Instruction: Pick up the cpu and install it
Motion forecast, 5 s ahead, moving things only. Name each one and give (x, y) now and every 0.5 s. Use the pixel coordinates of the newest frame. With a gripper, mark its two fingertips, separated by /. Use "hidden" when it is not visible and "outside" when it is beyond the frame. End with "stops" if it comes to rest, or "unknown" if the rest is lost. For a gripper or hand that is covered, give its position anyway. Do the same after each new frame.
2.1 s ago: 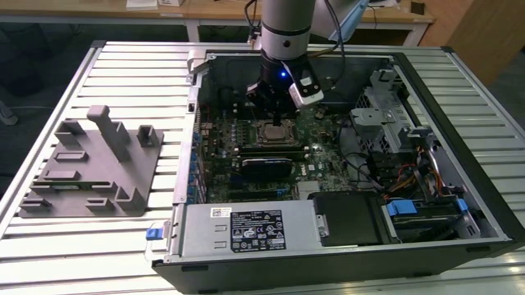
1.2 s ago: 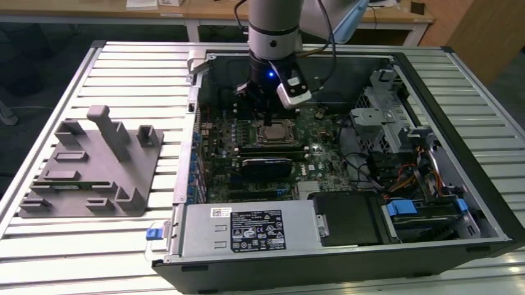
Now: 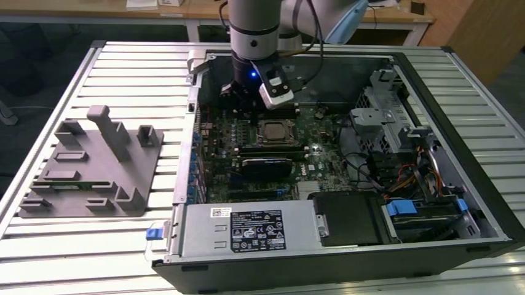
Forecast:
gripper: (254, 123)/(254, 123) (250, 123)/(250, 123) (247, 123)/(247, 123) (246, 121)/(246, 121) (246, 119)/(246, 119) (246, 117)/(246, 117) (246, 115)/(245, 115) (245, 114)/(244, 114) (243, 112)/(243, 112) (243, 108)/(242, 108) (242, 106)/(242, 106)

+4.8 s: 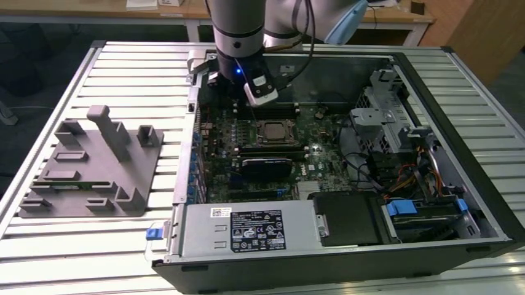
metal CPU socket lever: (250, 107) (250, 107) (250, 107) (250, 107) (252, 107) (253, 107) (256, 107) (257, 107) (259, 107) (261, 107) (271, 114)
gripper: (242, 107)/(242, 106) (242, 105)/(242, 105) (242, 104)/(242, 104) (243, 104)/(242, 104) (245, 104)/(245, 104) (248, 104)/(248, 104) (250, 104)/(250, 104) (252, 104)/(252, 104) (253, 104)/(253, 104) (255, 104)/(255, 104) (258, 104)/(257, 104)

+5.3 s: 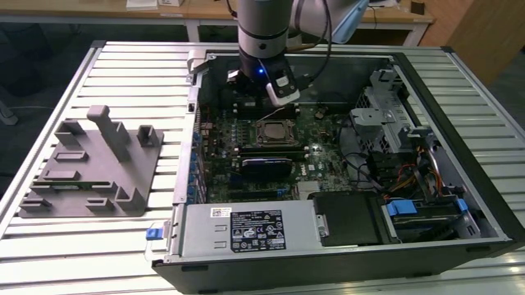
gripper: (259, 104)/(259, 104) (264, 104)/(264, 104) (268, 104)/(268, 104) (268, 104)/(268, 104) (268, 105)/(268, 105) stops

